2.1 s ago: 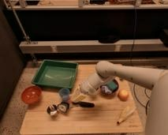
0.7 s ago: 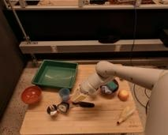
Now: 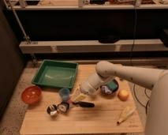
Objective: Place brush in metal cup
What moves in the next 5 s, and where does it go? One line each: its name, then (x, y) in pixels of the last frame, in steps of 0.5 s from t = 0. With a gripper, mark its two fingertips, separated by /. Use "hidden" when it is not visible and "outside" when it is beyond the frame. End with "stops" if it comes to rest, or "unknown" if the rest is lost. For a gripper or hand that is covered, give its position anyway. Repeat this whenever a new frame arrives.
robot's right gripper: (72, 100)/(71, 98) (78, 98)/(78, 96) (84, 101)/(84, 93) (84, 101)/(84, 93) (84, 102)/(83, 93) (83, 103)/(82, 94) (81, 104)/(81, 95) (80, 104)/(79, 95) (80, 105)/(79, 97) stops

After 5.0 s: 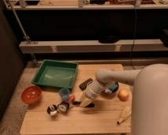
black-handled brush: (76, 106) (76, 106) (75, 106) (75, 106) (75, 106) (75, 105) (74, 109) stops
metal cup: (52, 110) (52, 110) (51, 111) (51, 111) (51, 111) (51, 112) (50, 112) stops
robot's right gripper: (80, 106)/(79, 98) (80, 106)/(79, 98) (79, 107)/(79, 99) (79, 107)/(79, 99) (79, 106)/(79, 99) (80, 109)/(79, 97) (81, 114)/(80, 97) (81, 114)/(80, 97) (80, 110)/(79, 101) (80, 106)/(80, 105) (81, 105)/(81, 104)

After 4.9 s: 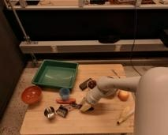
black-handled brush: (75, 108) (76, 106) (75, 104) (72, 102) (68, 102) (65, 101) (64, 101) (63, 101) (62, 102) (61, 102) (61, 103)
robot's right gripper: (80, 105)/(80, 104) (82, 102)/(82, 101) (81, 99)/(81, 98) (79, 98)/(79, 97) (75, 98)/(75, 97) (72, 97)/(72, 96) (71, 96)/(71, 95) (70, 97)/(70, 96) (68, 97)/(68, 96) (68, 98)/(68, 97) (67, 98)/(67, 97)

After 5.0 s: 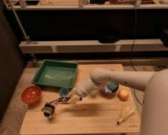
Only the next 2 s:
black-handled brush: (61, 103) (60, 103) (63, 103) (66, 103) (67, 103)
robot's right gripper: (67, 98)/(67, 97) (66, 101)/(66, 96) (67, 106)/(67, 92) (67, 108)/(67, 91) (67, 108)/(67, 91)

